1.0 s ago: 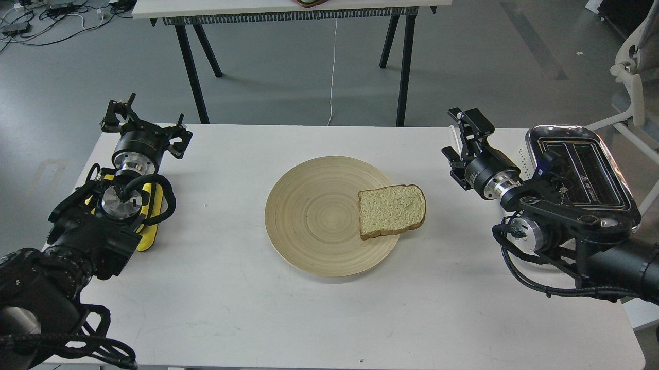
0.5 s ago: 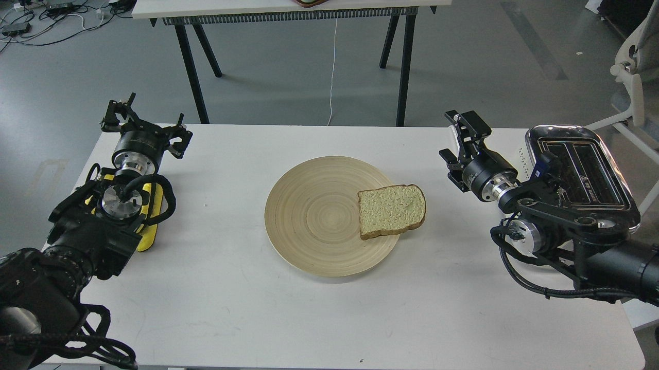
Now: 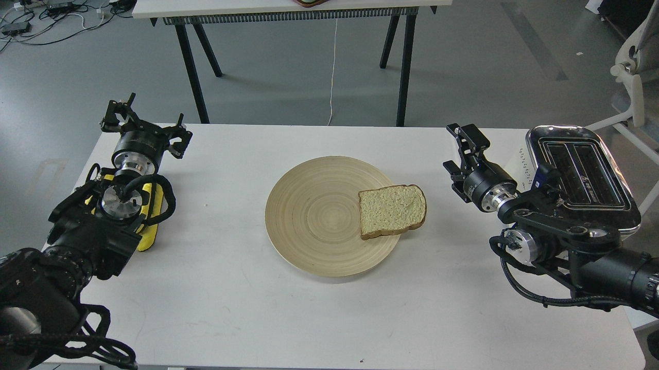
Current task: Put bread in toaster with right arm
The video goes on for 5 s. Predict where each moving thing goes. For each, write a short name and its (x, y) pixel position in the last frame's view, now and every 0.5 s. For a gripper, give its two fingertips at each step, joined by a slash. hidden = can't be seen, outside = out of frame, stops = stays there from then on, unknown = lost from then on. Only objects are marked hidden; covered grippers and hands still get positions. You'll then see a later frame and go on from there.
slice of bread: (391, 211) (391, 211) (390, 211) (384, 210) (395, 174) (545, 11) (617, 82) (606, 131) (603, 145) (597, 160) (575, 170)
robot's right gripper: (454, 129)/(451, 162) (436, 156)/(437, 187) (414, 176)/(417, 200) (409, 189)/(411, 197) (422, 153)/(422, 153) outside outside (638, 95)/(638, 95) (634, 110)/(634, 110) (624, 127)/(627, 129) (595, 125)/(621, 145)

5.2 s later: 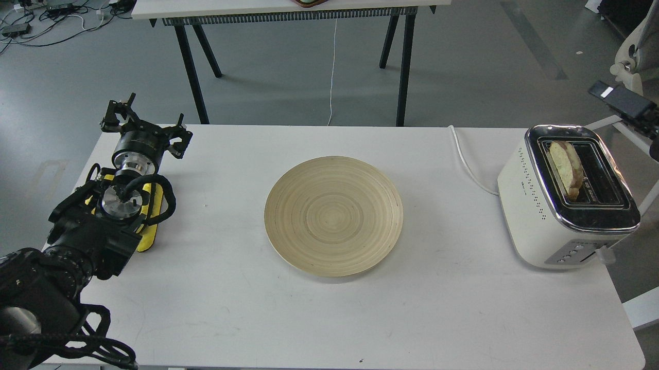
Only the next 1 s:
robot's right gripper: (598, 92)/(622, 112) (505, 28)/(490, 71) (444, 102)/(419, 137)

